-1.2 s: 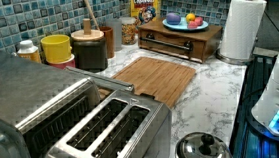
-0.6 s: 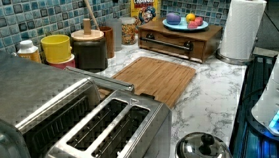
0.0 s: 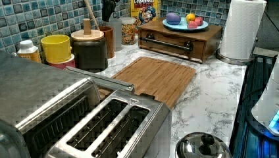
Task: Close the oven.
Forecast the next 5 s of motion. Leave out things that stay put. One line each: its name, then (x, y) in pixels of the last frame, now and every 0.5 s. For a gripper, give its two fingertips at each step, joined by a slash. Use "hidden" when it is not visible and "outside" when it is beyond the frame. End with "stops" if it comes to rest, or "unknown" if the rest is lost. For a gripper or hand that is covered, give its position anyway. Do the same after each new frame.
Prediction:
toaster oven door: (87, 90) (87, 90) (87, 90) (87, 90) (87, 90) (87, 90) (87, 90) (87, 90) (86, 88) (83, 85) (76, 82)
black robot gripper: (105, 22)/(108, 20) (112, 43)/(114, 41) (114, 67)/(117, 65) (109, 77)/(112, 75) (104, 80)/(106, 78) (106, 82)/(109, 80) (106, 82)/(108, 79) (105, 81)/(108, 79) (104, 78)/(107, 76) (97, 72)/(100, 70) (81, 64)/(84, 62)

